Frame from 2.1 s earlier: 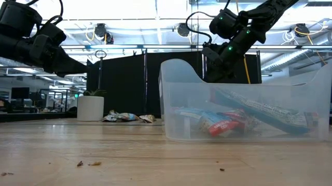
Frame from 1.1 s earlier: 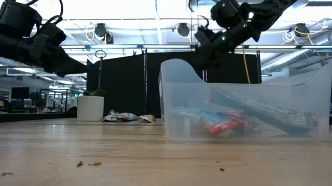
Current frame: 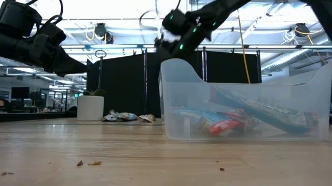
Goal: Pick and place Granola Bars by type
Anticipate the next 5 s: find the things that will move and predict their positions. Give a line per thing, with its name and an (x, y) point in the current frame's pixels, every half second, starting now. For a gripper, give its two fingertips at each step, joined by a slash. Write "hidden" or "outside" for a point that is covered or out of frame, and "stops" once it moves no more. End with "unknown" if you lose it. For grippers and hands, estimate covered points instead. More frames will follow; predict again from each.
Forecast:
blue-wrapped granola bar: (149, 118) (149, 118) (152, 118) (155, 118) (156, 118) (156, 118) (157, 118) (156, 110) (154, 89) (153, 65) (174, 53)
robot's right gripper: (154, 80)/(158, 81) (147, 104)/(147, 104) (157, 119)/(157, 119) (164, 114)/(164, 114) (155, 113)/(155, 111) (157, 114)/(158, 111) (161, 120)/(162, 117) (161, 118)/(161, 118) (154, 106)/(154, 106) (154, 66)/(154, 66) (172, 52)/(172, 52)

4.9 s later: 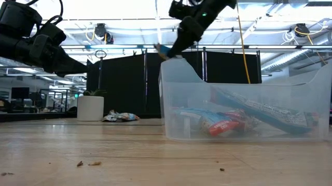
blue-wrapped granola bar: (169, 54) (194, 50) (205, 62) (216, 74) (224, 89) hidden hidden hidden hidden hidden hidden
robot's left gripper: (89, 70)/(88, 69) (89, 70)/(88, 69) (89, 70)/(88, 69) (89, 70)/(88, 69) (89, 70)/(88, 69) (89, 70)/(88, 69) (89, 70)/(88, 69) (91, 64)/(90, 62) (91, 63)/(90, 61) (92, 60)/(91, 58) (91, 73)/(92, 71)
robot's right gripper: (168, 54)/(168, 54) (192, 47)/(192, 47) (206, 58)/(206, 58) (215, 72)/(215, 72) (224, 87)/(224, 87) (223, 99)/(223, 99) (222, 98)/(224, 98) (219, 67)/(221, 69) (231, 44)/(231, 46) (242, 52)/(243, 54) (243, 52)/(244, 54)

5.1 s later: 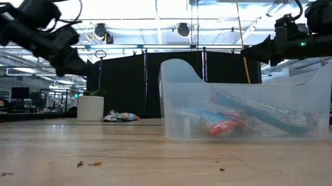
blue-wrapped granola bar: (112, 117) (112, 117) (112, 117) (112, 117) (112, 117) (114, 108) (124, 82) (140, 64) (158, 60) (174, 57) (175, 58)
robot's left gripper: (93, 75)/(94, 73) (112, 80)/(114, 79) (116, 93)/(123, 91) (110, 111)/(116, 111) (110, 116)/(115, 116) (115, 109)/(116, 109) (122, 70)/(122, 70) (146, 43)/(146, 43) (160, 34)/(160, 34) (172, 44)/(172, 44) (172, 44)/(172, 44)
robot's right gripper: (243, 52)/(244, 54) (243, 52)/(244, 54) (243, 52)/(244, 55) (243, 52)/(244, 55) (243, 52)/(244, 55) (243, 52)/(244, 55) (243, 53)/(244, 54) (243, 53)/(244, 54) (243, 43)/(244, 47) (236, 46)/(236, 51) (201, 36)/(201, 40)

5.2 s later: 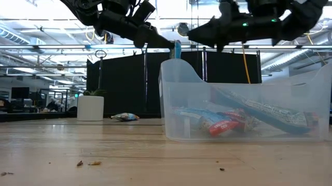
blue-wrapped granola bar: (175, 58) (175, 60) (177, 57) (177, 55) (177, 56) (176, 57) (177, 57) (178, 57) (182, 53) (192, 48) (201, 47)
robot's left gripper: (173, 45)/(173, 45) (172, 47)/(172, 47) (174, 43)/(174, 43) (175, 41)/(175, 41) (174, 43)/(174, 43) (174, 43)/(174, 43) (174, 43)/(174, 43) (174, 43)/(174, 43) (168, 34)/(168, 33) (146, 29)/(145, 27) (117, 35)/(116, 33)
robot's right gripper: (187, 32)/(189, 36) (181, 41)/(184, 46) (181, 40)/(185, 46) (180, 38)/(182, 45) (173, 38)/(176, 45) (174, 43)/(177, 49) (175, 45)/(176, 48) (175, 46)/(176, 47) (178, 43)/(179, 43) (189, 34)/(189, 35) (197, 28)/(197, 29)

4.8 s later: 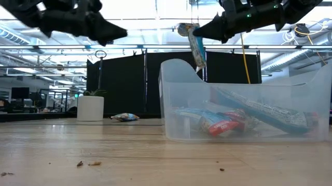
blue-wrapped granola bar: (197, 47) (207, 47) (216, 47) (218, 50) (219, 54) (221, 63) (222, 75) (222, 87) hidden hidden hidden
robot's left gripper: (128, 33)/(127, 31) (107, 43)/(106, 40) (97, 48)/(96, 46) (94, 59)/(94, 58) (90, 62)/(90, 61) (89, 64)/(89, 63) (89, 64)/(89, 63) (89, 64)/(89, 62) (90, 63)/(89, 62) (91, 56)/(90, 54) (91, 56)/(90, 54)
robot's right gripper: (194, 31)/(194, 31) (207, 30)/(207, 30) (217, 31)/(218, 31) (218, 35)/(218, 36) (218, 37)/(218, 37) (219, 46)/(220, 46) (221, 68)/(221, 68) (223, 77)/(224, 77) (222, 77)/(225, 78) (212, 61)/(213, 64) (225, 82)/(230, 82)

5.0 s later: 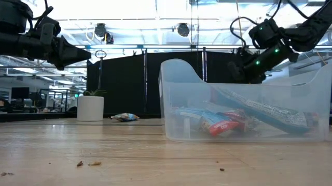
robot's right gripper: (225, 82)/(230, 82) (239, 100)/(245, 100) (234, 107)/(240, 108) (234, 108)/(239, 109) (238, 104)/(244, 105) (239, 105)/(244, 106) (238, 104)/(243, 106) (234, 109)/(240, 110) (234, 110)/(235, 110) (227, 93)/(227, 93) (219, 71)/(219, 71)

